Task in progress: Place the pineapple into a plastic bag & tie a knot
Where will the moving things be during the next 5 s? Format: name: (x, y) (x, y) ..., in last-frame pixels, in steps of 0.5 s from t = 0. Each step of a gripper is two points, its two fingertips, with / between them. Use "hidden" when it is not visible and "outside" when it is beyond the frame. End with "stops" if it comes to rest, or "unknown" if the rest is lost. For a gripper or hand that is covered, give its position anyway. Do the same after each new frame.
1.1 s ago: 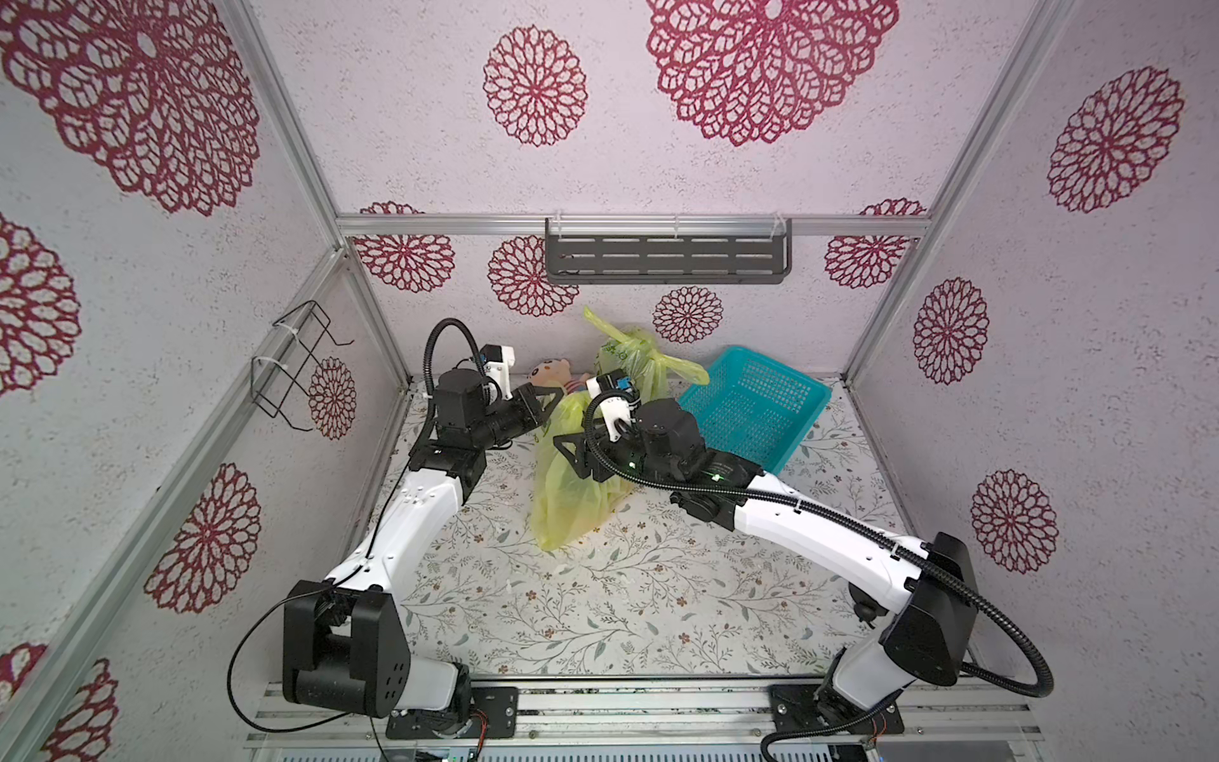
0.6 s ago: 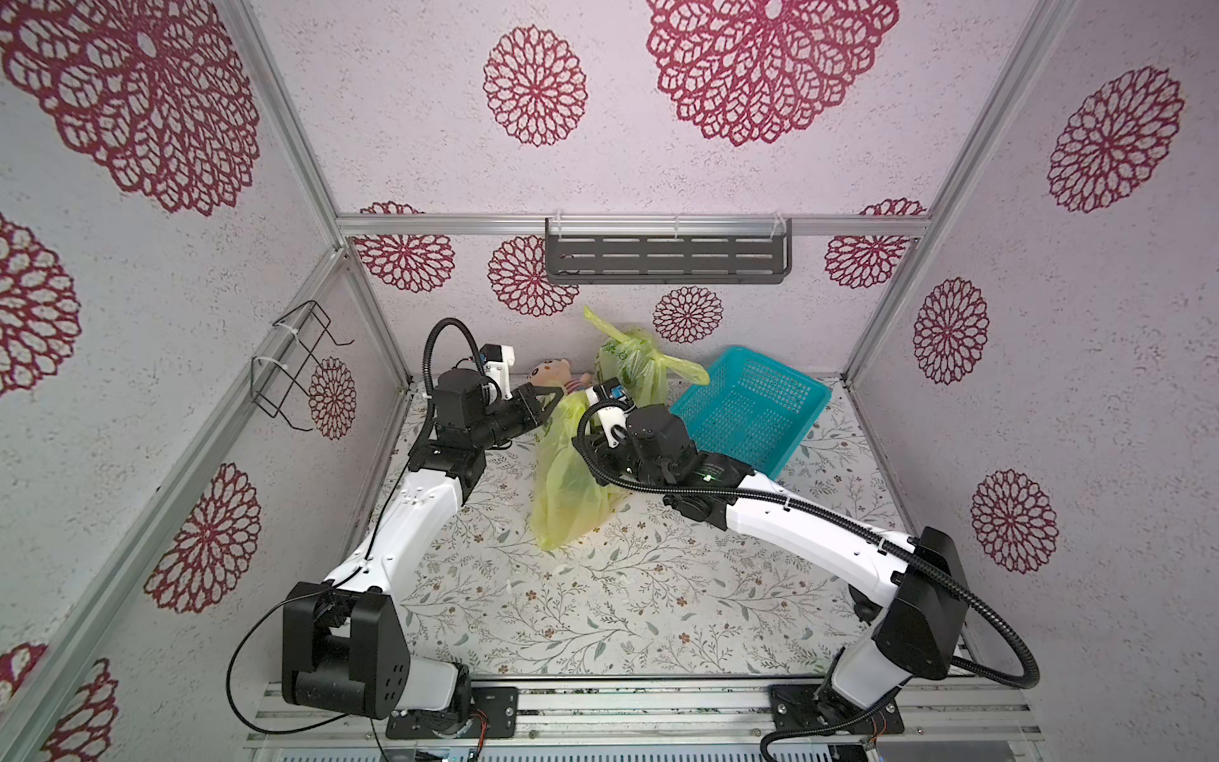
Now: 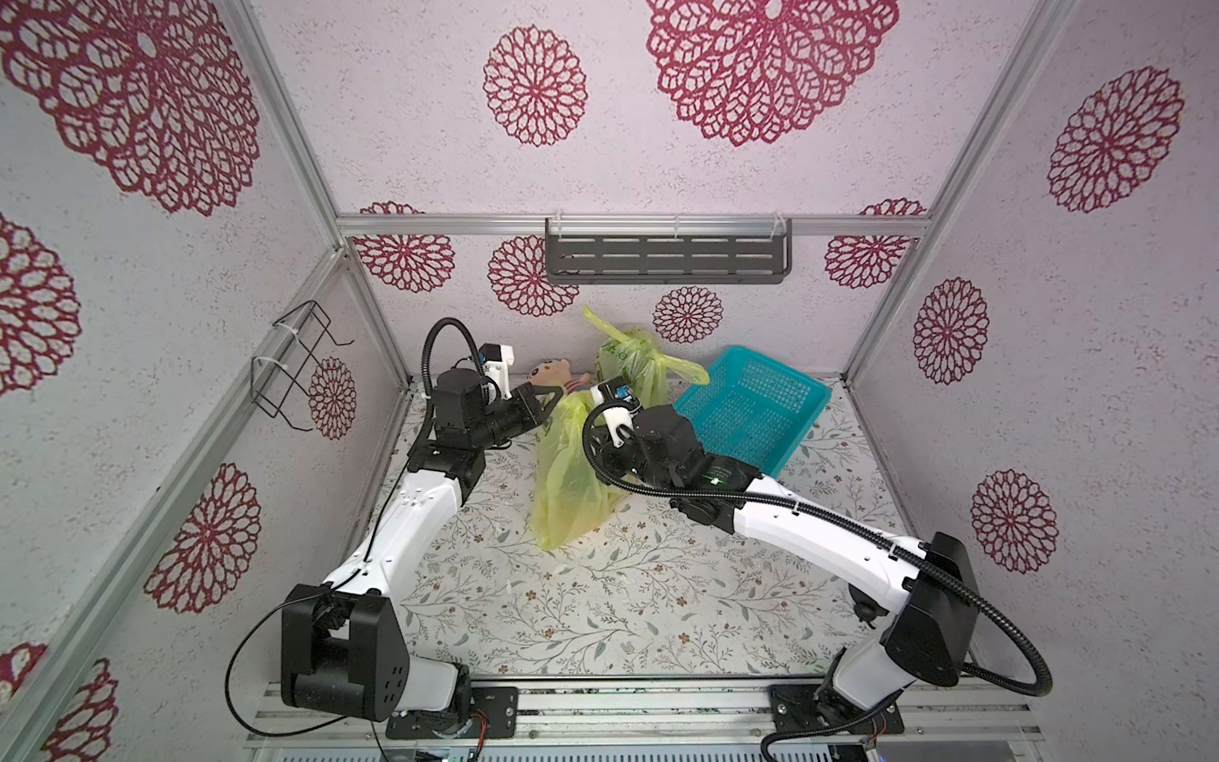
yellow-green plastic bag with pineapple: (575, 471) (579, 471) (573, 473) (562, 474) (568, 472) (573, 471) (570, 449) (566, 427) (566, 413) stops
robot's left gripper: (559, 391)/(559, 391) (531, 406)/(532, 406) (504, 389)/(505, 388) (495, 414)/(496, 414) (476, 460)/(477, 459) (469, 415)/(470, 415) (484, 471)/(485, 470) (462, 374)/(463, 374) (466, 367)/(472, 364) (400, 379)/(436, 353) (372, 483)/(416, 451)
robot's right gripper: (585, 434)/(586, 433) (626, 435)/(627, 435) (628, 406)/(630, 406) (625, 414)/(626, 413) (643, 442)/(644, 442) (646, 408)/(647, 408) (655, 452)/(656, 452) (640, 385)/(641, 385) (638, 372)/(641, 372) (658, 352)/(689, 355) (763, 420)/(812, 430)

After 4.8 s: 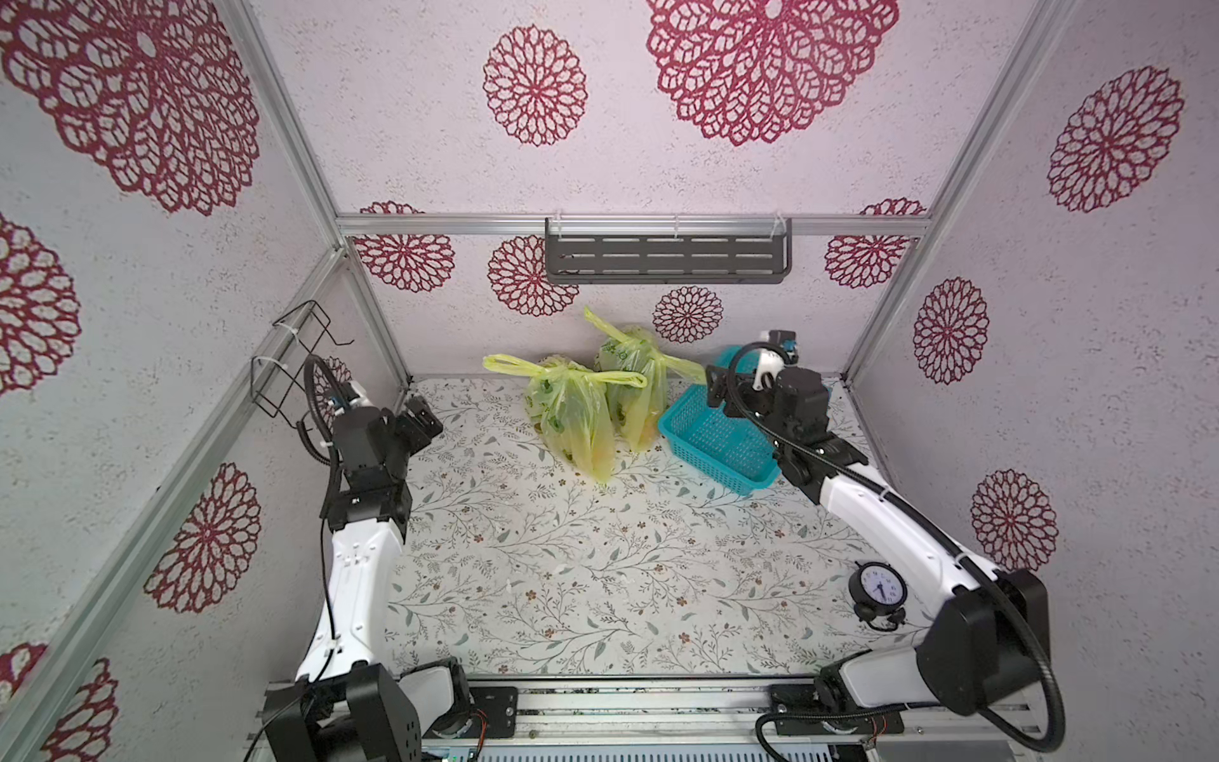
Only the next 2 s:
robot's left gripper: (378, 429)/(422, 401) (367, 503)/(411, 471) (390, 495)/(436, 473) (420, 479)/(466, 466) (415, 475)/(462, 461)
robot's right gripper: (709, 370)/(753, 373) (813, 480)/(863, 499) (803, 485)/(852, 498) stops

